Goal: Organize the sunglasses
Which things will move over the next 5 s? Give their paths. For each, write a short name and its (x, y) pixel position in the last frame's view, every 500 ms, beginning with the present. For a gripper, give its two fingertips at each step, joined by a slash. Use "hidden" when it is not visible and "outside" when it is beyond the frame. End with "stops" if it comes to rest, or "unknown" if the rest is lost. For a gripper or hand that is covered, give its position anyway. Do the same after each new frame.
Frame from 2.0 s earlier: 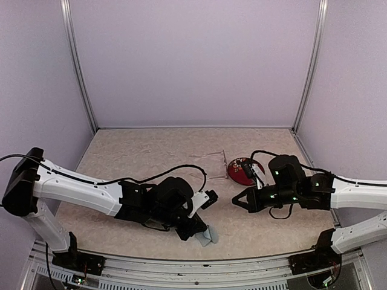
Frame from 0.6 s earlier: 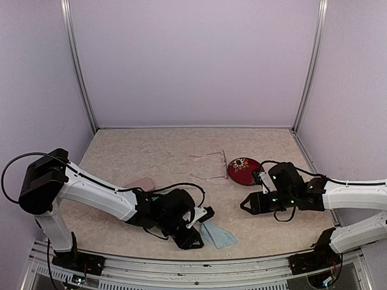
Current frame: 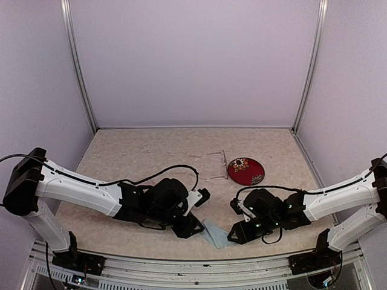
light blue cleaning cloth: (217, 236) (217, 236) (219, 238) (220, 240) (221, 241) (222, 242) (223, 242) (223, 242) (223, 238) (213, 226) (202, 224)
robot's left gripper: (195, 221)/(203, 230) (194, 219)/(203, 228) (185, 207)/(196, 215) (172, 196)/(185, 203) (194, 210)/(206, 219) (217, 215)/(227, 222) (223, 218)/(230, 224) (224, 223)/(226, 224) (221, 221)/(221, 221) (207, 208)/(207, 208) (183, 208)/(183, 208)
robot's right gripper: (228, 238)/(237, 236) (228, 240)/(231, 239) (218, 217)/(218, 217) (228, 234)/(229, 234) (240, 242)/(240, 242) (239, 243)/(242, 242) (238, 245)/(240, 244) (239, 245)/(239, 244) (241, 240)/(241, 240) (228, 222)/(228, 222) (217, 217)/(217, 216)

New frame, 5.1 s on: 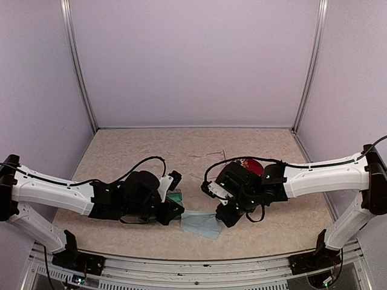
light blue cleaning cloth: (201, 224) (219, 220) (227, 217) (228, 214) (228, 214) (227, 214) (226, 214) (226, 217) (222, 228) (220, 230) (220, 230)
robot's left gripper: (183, 210)/(183, 210) (198, 209)/(198, 209) (208, 204)/(208, 205) (210, 195)/(215, 197) (203, 202)/(214, 209) (206, 216)/(216, 225) (207, 221)/(213, 226) (210, 226)/(210, 226) (202, 239)/(202, 239) (196, 235)/(205, 246) (202, 203)/(212, 211)
robot's right gripper: (218, 216)/(218, 216) (235, 214)/(235, 213) (243, 210)/(243, 210) (244, 207)/(249, 203) (242, 213)/(251, 207) (236, 231)/(244, 226) (235, 231)/(239, 228) (236, 233)/(236, 233) (236, 242)/(236, 242) (236, 229)/(244, 224) (241, 214)/(248, 212)

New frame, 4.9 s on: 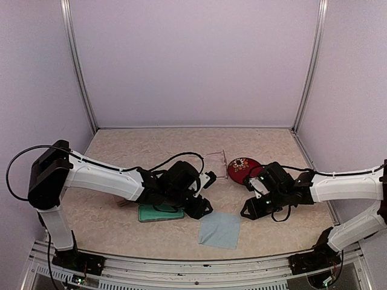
light blue cleaning cloth: (220, 230) (220, 230) (220, 230) (220, 230) (220, 230) (220, 230) (220, 230) (220, 234) (219, 237) stops
robot's left gripper: (202, 204)/(212, 212) (201, 207)/(211, 214) (201, 208)/(210, 215) (204, 209)/(210, 213) (207, 212)/(208, 213) (207, 213)/(207, 213) (208, 213)/(208, 213) (206, 222)/(206, 222) (205, 229)/(205, 230) (204, 232)/(204, 232) (202, 234)/(202, 234)
robot's right gripper: (242, 213)/(249, 211) (236, 216)/(241, 214) (235, 216)/(237, 215) (236, 215)/(236, 215) (236, 215)/(236, 215) (236, 213)/(236, 213) (234, 215)/(234, 215) (235, 223)/(235, 223) (236, 233)/(236, 233) (235, 236)/(235, 236) (233, 236)/(234, 236)

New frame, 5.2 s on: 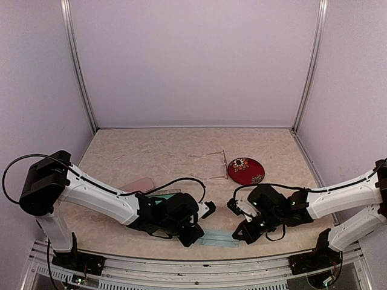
light blue cleaning cloth: (218, 238) (219, 239) (219, 240) (220, 240) (219, 239) (217, 237) (216, 235) (196, 228) (171, 215) (161, 211) (161, 211)
robot's left gripper: (202, 234)/(203, 235) (202, 239)/(205, 244) (198, 244)/(202, 250) (197, 225)/(203, 231) (201, 227)/(207, 233) (205, 232)/(205, 233) (203, 229)/(203, 229) (179, 223)/(179, 223) (154, 209)/(154, 209) (144, 205)/(144, 205) (144, 208)/(144, 208)
robot's right gripper: (234, 237)/(234, 237) (234, 243)/(237, 240) (235, 244)/(239, 240) (240, 229)/(246, 227) (235, 231)/(240, 228) (236, 231)/(237, 231) (232, 227)/(232, 227) (208, 216)/(208, 216) (187, 207)/(187, 207) (175, 202)/(176, 201) (175, 204)/(175, 204)

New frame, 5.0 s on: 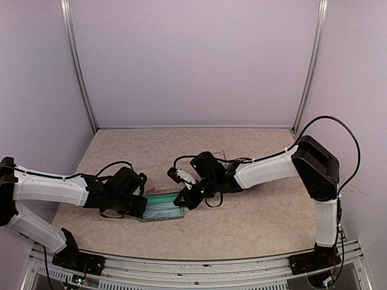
robot's left gripper: (144, 208)/(144, 208) (143, 206)/(144, 207) (144, 205)/(144, 205) (144, 203)/(146, 204) (143, 203)/(147, 204) (143, 206)/(150, 208) (145, 208)/(154, 211) (146, 211)/(156, 213) (148, 212)/(157, 215) stops
robot's right gripper: (175, 204)/(175, 204) (175, 203)/(175, 203) (175, 204)/(175, 204) (177, 206)/(177, 206) (175, 207)/(178, 205) (173, 201)/(178, 197) (168, 210)/(173, 207) (168, 214)/(172, 211) (168, 211)/(172, 208) (168, 210)/(172, 207) (175, 206)/(181, 201)

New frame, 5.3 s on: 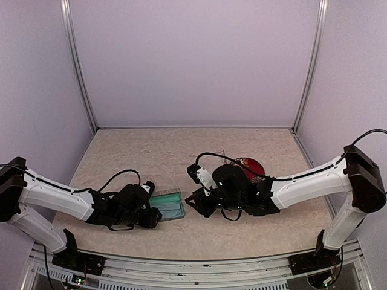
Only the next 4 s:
robot's left gripper: (148, 213)/(161, 216) (150, 205)/(164, 209) (151, 207)/(165, 211) (152, 210)/(167, 215) (152, 210)/(167, 215) (152, 210)/(167, 215) (152, 210)/(167, 215) (152, 210)/(167, 215) (153, 207)/(169, 212)
robot's right gripper: (187, 200)/(194, 194) (220, 163)/(230, 161) (219, 165)/(227, 163) (222, 165)/(227, 163) (223, 167)/(230, 165) (223, 168)/(228, 167) (223, 167)/(226, 167) (225, 169)/(226, 169) (228, 162)/(229, 162)

